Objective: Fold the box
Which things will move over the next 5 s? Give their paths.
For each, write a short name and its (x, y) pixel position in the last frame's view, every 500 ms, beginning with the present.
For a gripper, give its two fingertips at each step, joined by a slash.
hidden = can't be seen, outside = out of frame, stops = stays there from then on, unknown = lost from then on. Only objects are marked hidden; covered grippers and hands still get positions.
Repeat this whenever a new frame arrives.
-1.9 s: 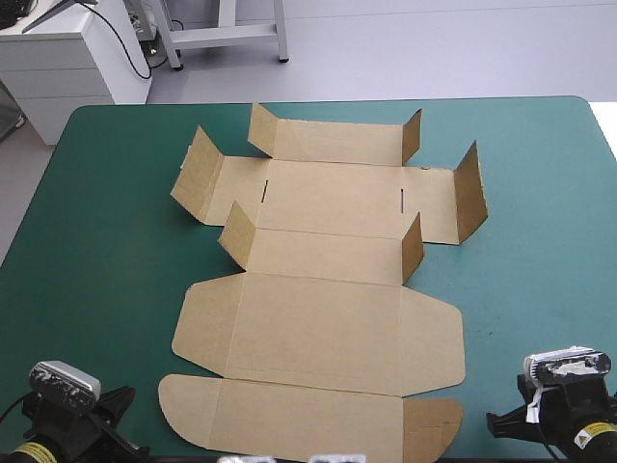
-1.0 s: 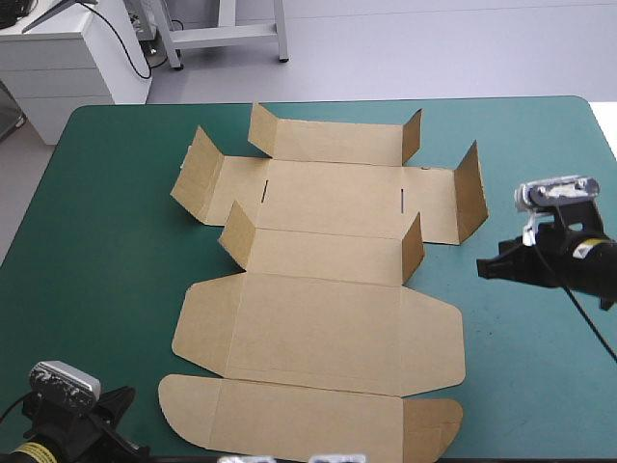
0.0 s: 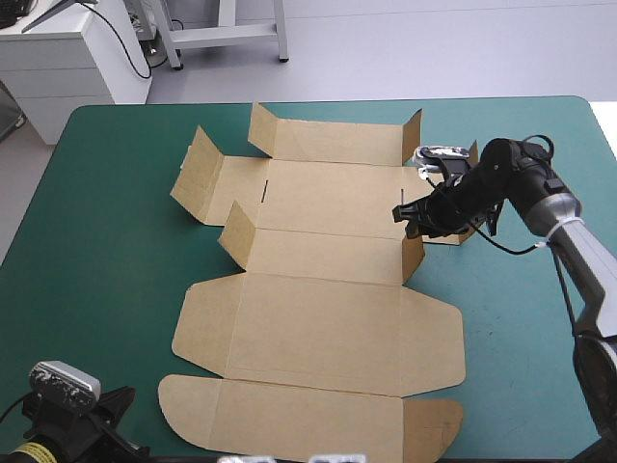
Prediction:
brown cardboard box: (323, 288) (323, 288) (323, 289) (325, 293) (343, 296) (362, 294) (342, 303) (323, 311) (318, 318) stops
right gripper: (393, 214)/(408, 232) (390, 215)/(406, 234) (383, 224)/(404, 243) (383, 222)/(408, 238) (390, 229)/(415, 238) (397, 225)/(412, 221) (373, 233)/(383, 222) (350, 240)/(355, 223) (338, 248)/(343, 228) (339, 246)/(345, 225) (352, 222)/(357, 205)

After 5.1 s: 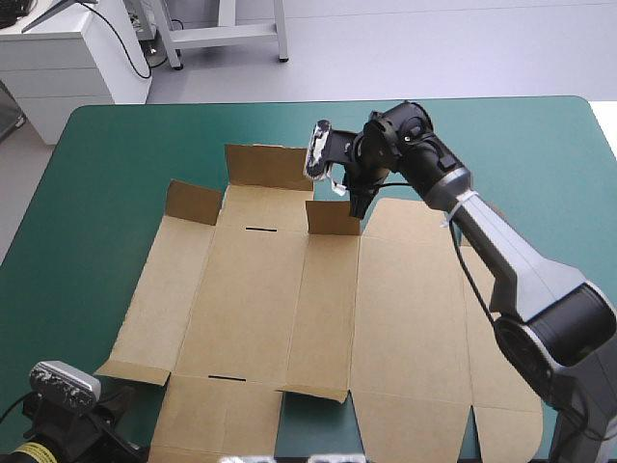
brown cardboard box: (322, 317) (322, 317) (322, 317) (322, 317) (322, 317) (322, 317) (322, 317) (322, 317) (325, 317) (327, 317) (336, 309)
left gripper: (132, 390)/(148, 450) (132, 388)/(147, 449) (127, 359)/(145, 409) (166, 287)/(164, 295) (134, 256)/(124, 270) (130, 255)/(115, 271) (143, 273)/(125, 288) (155, 290)/(135, 306) (182, 305)/(167, 312) (177, 315)/(170, 318) (203, 283)/(198, 285)
right gripper: (356, 216)/(360, 200) (418, 176)/(427, 170) (475, 185)/(481, 194) (472, 226)/(476, 234) (491, 240)/(495, 249) (497, 246)/(500, 256) (494, 248)/(498, 258) stops

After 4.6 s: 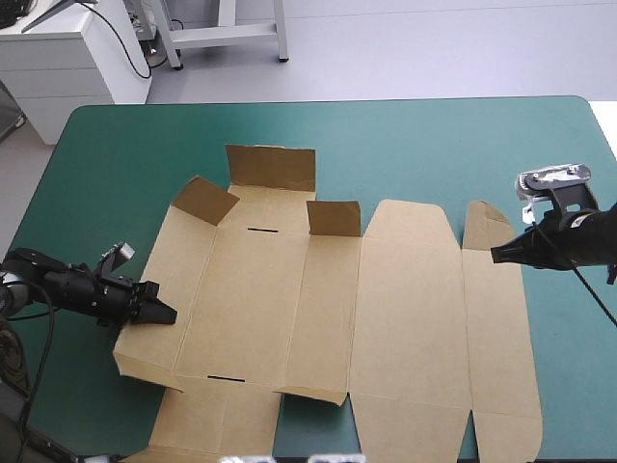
brown cardboard box: (327, 317) (339, 307) (350, 296) (353, 291) (342, 294) (346, 288) (349, 290) stops
left gripper: (176, 316)/(171, 319) (210, 275)/(204, 276) (243, 234)/(238, 233) (270, 208)/(266, 205) (286, 206)/(283, 201) (295, 212)/(292, 201) (295, 155)/(297, 197) (303, 159)/(302, 195) (298, 162)/(299, 194) stops
right gripper: (491, 251)/(495, 260) (491, 250)/(495, 260) (491, 250)/(495, 260) (490, 249)/(494, 259) (488, 248)/(492, 258) (486, 246)/(490, 256) (481, 242)/(485, 252) (480, 232)/(483, 242) (479, 202)/(482, 211) (476, 154)/(482, 165) (465, 144)/(482, 160)

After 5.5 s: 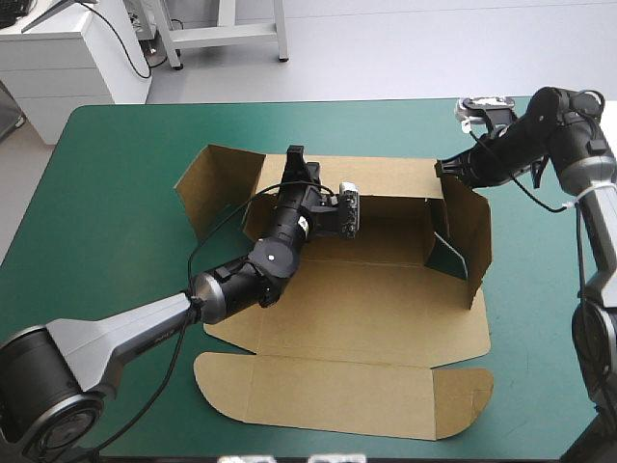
right gripper: (437, 168)/(461, 182) (432, 184)/(455, 199) (428, 200)/(449, 215) (430, 223)/(449, 232) (431, 239)/(440, 247) (440, 230)/(444, 236) (450, 258)/(455, 236) (434, 255)/(427, 235) (422, 241)/(411, 221) (420, 237)/(413, 211) (413, 231)/(414, 200)

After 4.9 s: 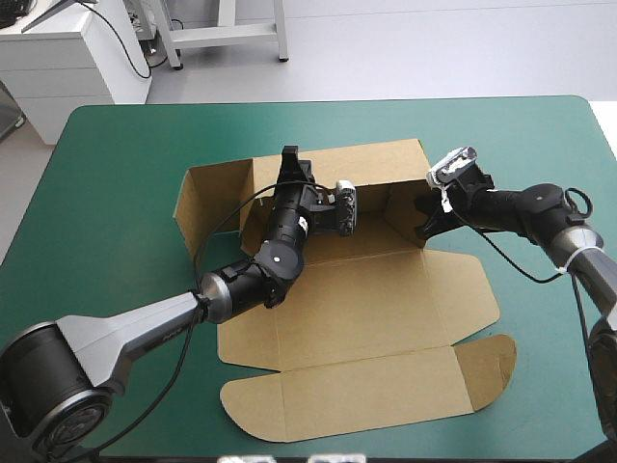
brown cardboard box: (345, 291) (346, 292) (343, 291) (341, 292) (343, 292) (344, 293) (356, 317) (358, 324) (353, 318) (347, 313) (345, 312)
left gripper: (290, 160)/(293, 188) (284, 158)/(292, 182) (288, 158)/(303, 173) (298, 166)/(319, 174) (321, 191)/(348, 190) (277, 176)/(326, 174) (156, 129)/(260, 168) (115, 124)/(215, 169) (133, 149)/(186, 176) (150, 174)/(157, 183) (153, 178)/(151, 184)
right gripper: (418, 233)/(415, 202) (402, 227)/(413, 198) (398, 225)/(414, 201) (395, 224)/(415, 205) (394, 224)/(415, 205) (394, 223)/(416, 205) (399, 237)/(420, 225) (397, 232)/(419, 227) (389, 213)/(412, 217) (381, 194)/(406, 207) (382, 185)/(404, 200)

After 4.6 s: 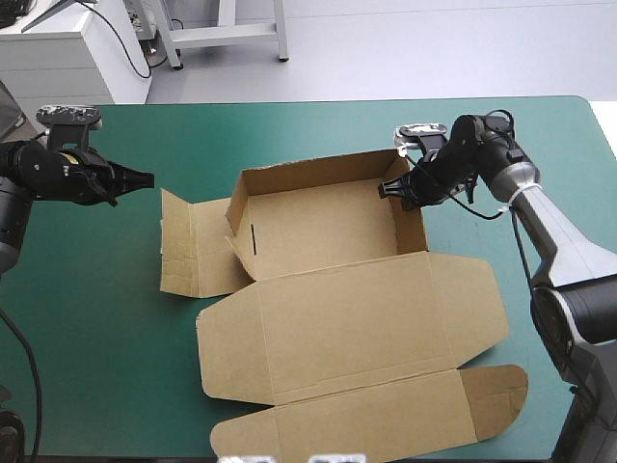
brown cardboard box: (346, 312) (345, 312) (343, 311) (343, 310) (346, 310) (356, 296) (363, 221) (347, 201) (334, 206) (316, 207) (303, 218)
left gripper: (153, 178)/(151, 184) (153, 178)/(151, 184) (153, 178)/(152, 183) (154, 173)/(153, 179) (154, 171)/(153, 176) (139, 163)/(140, 172) (128, 145)/(141, 165) (145, 118)/(152, 135) (158, 123)/(161, 136) (168, 134)/(170, 144) (179, 140)/(180, 148)
right gripper: (380, 190)/(405, 205) (382, 184)/(404, 199) (383, 182)/(403, 197) (378, 195)/(400, 211) (377, 199)/(401, 214) (393, 183)/(414, 196) (454, 121)/(459, 138) (449, 116)/(464, 117) (420, 110)/(435, 114) (383, 112)/(401, 116) (359, 122)/(377, 125)

